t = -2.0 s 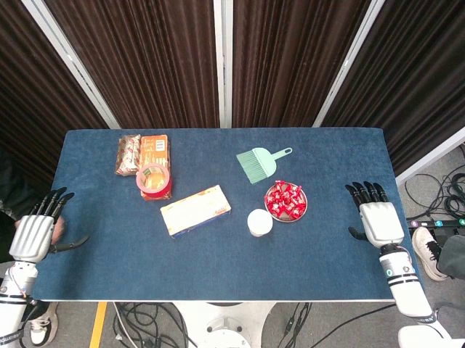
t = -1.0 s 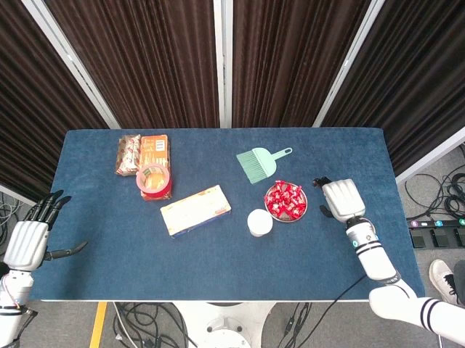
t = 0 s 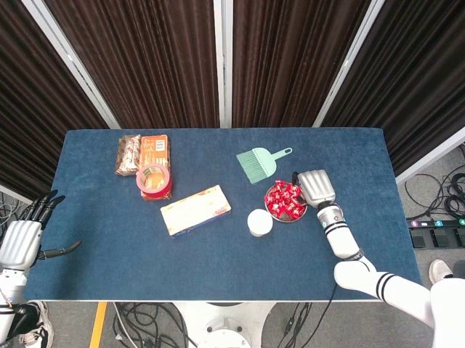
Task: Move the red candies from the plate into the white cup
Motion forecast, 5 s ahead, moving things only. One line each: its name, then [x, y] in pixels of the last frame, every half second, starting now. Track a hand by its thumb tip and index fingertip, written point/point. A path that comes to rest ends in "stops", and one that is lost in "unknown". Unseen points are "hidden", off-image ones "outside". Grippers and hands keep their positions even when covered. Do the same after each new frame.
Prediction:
red wrapped candy: [291, 201] [291, 201] [290, 201] [289, 201] [283, 198] [264, 204] [260, 218] [256, 227] stops
left robot hand: [81, 241]/[65, 196] [78, 241]/[62, 197] [76, 241]/[60, 197] [74, 241]/[58, 197] [75, 241]/[58, 197] [74, 241]/[57, 196] [74, 241]/[57, 196] [73, 240]/[55, 196] stops
right robot hand: [298, 199]/[294, 178] [294, 201]/[288, 183] [290, 202]/[285, 187] [288, 203]/[284, 189] [284, 199]/[278, 183] [266, 205]/[259, 190] [265, 216]/[254, 197] [274, 212]/[265, 188] [286, 203]/[281, 182] [286, 206]/[281, 189] [286, 209]/[280, 195]

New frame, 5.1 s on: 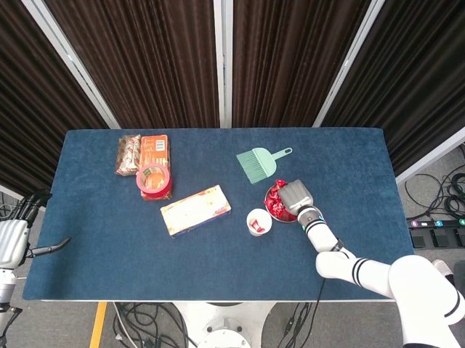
red wrapped candy: [286, 207] [286, 206] hidden [261, 220] [256, 223] stops
right robot hand: [286, 210]/[280, 196] [286, 208]/[280, 195] [281, 203]/[272, 189] [263, 220]/[253, 205] [267, 207]/[257, 189] [278, 198]/[267, 179] [275, 200]/[264, 185] [275, 203]/[266, 189] [276, 203]/[267, 189] [276, 200]/[267, 187] [267, 209]/[257, 195]

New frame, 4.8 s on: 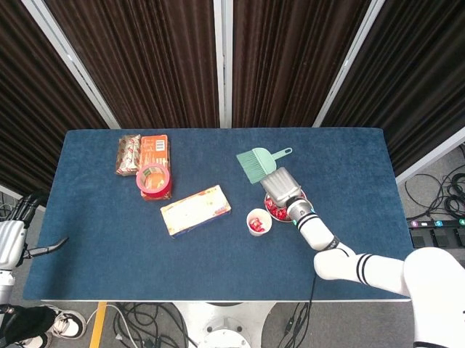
red wrapped candy: [281, 211] hidden hidden [281, 211] [281, 211] [281, 210] [280, 208] [278, 204] [263, 215] [261, 224] [261, 226]
right robot hand: [272, 202]/[263, 187] [259, 220]/[248, 207] [263, 216]/[250, 198] [276, 208]/[265, 191] [281, 206]/[272, 191] [281, 208]/[273, 194] [280, 208]/[273, 195] [279, 205]/[270, 192] [264, 214]/[252, 200] [264, 223]/[244, 203] [280, 213]/[263, 191]

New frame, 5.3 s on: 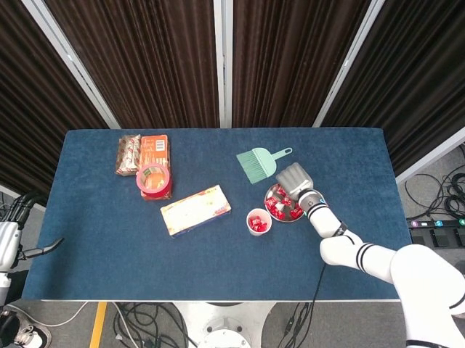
red wrapped candy: [286, 201] [286, 202] hidden hidden hidden [257, 217] stops
right robot hand: [292, 204]/[278, 183] [287, 209]/[276, 191] [285, 208]/[276, 193] [283, 205]/[273, 191] [276, 203]/[265, 190] [257, 215]/[244, 201] [261, 215]/[246, 198] [270, 211]/[257, 191] [279, 208]/[267, 187] stops

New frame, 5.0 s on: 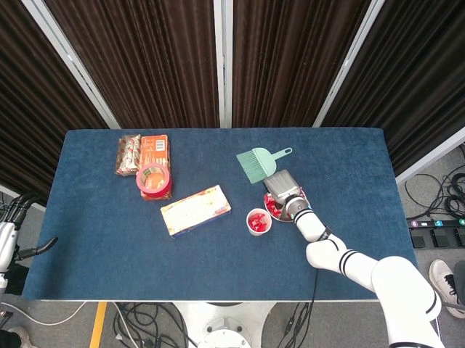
red wrapped candy: [271, 202] [270, 202] [270, 202] [267, 201] [259, 207] [257, 218] stops
right robot hand: [278, 207]/[266, 190] [275, 206]/[266, 193] [274, 205]/[266, 193] [270, 204]/[261, 190] [262, 210]/[250, 192] [263, 216]/[250, 197] [272, 210]/[259, 189] [282, 213]/[271, 190] [279, 214]/[268, 192] stops

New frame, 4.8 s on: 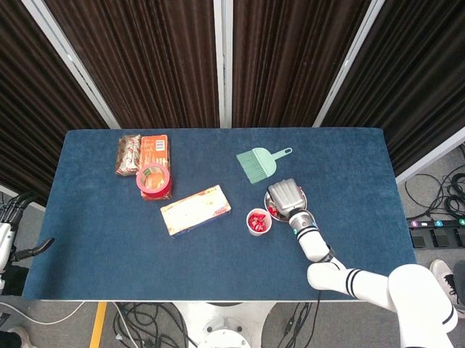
red wrapped candy: [273, 210] [273, 210] [273, 210] [271, 206] [265, 211] [261, 219] stops
right robot hand: [278, 215]/[267, 194] [276, 214]/[267, 199] [275, 213]/[269, 202] [274, 210]/[267, 197] [268, 214]/[257, 197] [263, 221]/[248, 202] [272, 210]/[259, 186] [300, 203]/[293, 186] [300, 206]/[292, 189] [296, 206]/[287, 191] [294, 207]/[286, 192]

